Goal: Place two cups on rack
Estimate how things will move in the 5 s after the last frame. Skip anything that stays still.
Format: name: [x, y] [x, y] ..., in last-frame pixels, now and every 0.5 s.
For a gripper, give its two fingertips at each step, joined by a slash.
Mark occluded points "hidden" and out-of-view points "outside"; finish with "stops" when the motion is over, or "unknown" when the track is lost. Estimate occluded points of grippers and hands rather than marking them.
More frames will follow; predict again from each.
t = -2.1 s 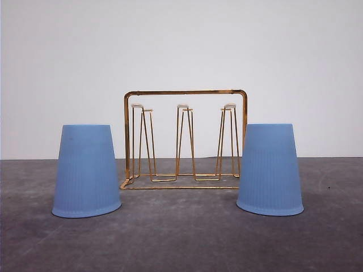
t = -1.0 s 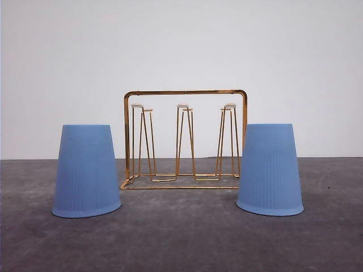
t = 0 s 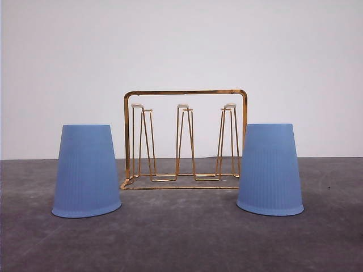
blue ribbed cup: [87, 171] [87, 171] [87, 171] [87, 168] [91, 136] [106, 82] [128, 88] [136, 126] [136, 134] stops
robot's left gripper: outside [19, 44]/[32, 21] [84, 102]/[105, 90] [92, 163]/[114, 160] [97, 135]/[109, 131] [109, 49]/[122, 44] [129, 75]/[141, 70] [138, 129]/[154, 125] [121, 115]/[143, 107] [77, 82]/[97, 70] [6, 90]/[30, 74]
robot's right gripper: outside outside [362, 30]/outside [359, 27]/outside [357, 24]/outside [357, 23]/outside [357, 23]/outside [357, 23]/outside [357, 23]/outside [349, 35]/outside [289, 87]/[313, 98]

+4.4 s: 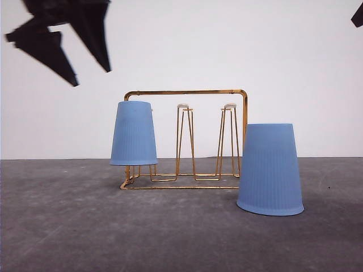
blue ribbed cup: [270, 170] [270, 170] [270, 170] [280, 155] [266, 79] [242, 77] [236, 130] [234, 134] stops
robot's left gripper: [88, 82]/[107, 71] [8, 101]/[33, 86] [5, 88]/[29, 71] [5, 88]/[29, 71] [3, 88]/[28, 73] [3, 88]/[28, 73] [3, 88]/[28, 73] [3, 88]/[28, 73] [2, 89]/[27, 73] [4, 87]/[23, 76] [18, 75]/[18, 75]
robot's right gripper: [354, 27]/outside [304, 78]/[329, 90] [251, 136]/[278, 143] [258, 164]/[278, 170] [244, 61]/[263, 69] [226, 83]/[244, 88] [217, 135]/[242, 140] [226, 108]/[256, 116] [267, 96]/[293, 106] [300, 114]/[327, 129] [308, 111]/[310, 112]

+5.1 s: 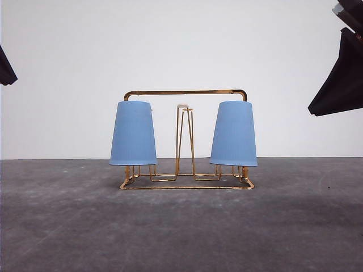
robot's left gripper: [18, 75]/[18, 75] outside outside stops
robot's right gripper: [308, 110]/[310, 111] [307, 109]/[309, 110] [307, 109]/[309, 110] [307, 109]/[309, 110] [329, 105]/[331, 106] outside outside stops

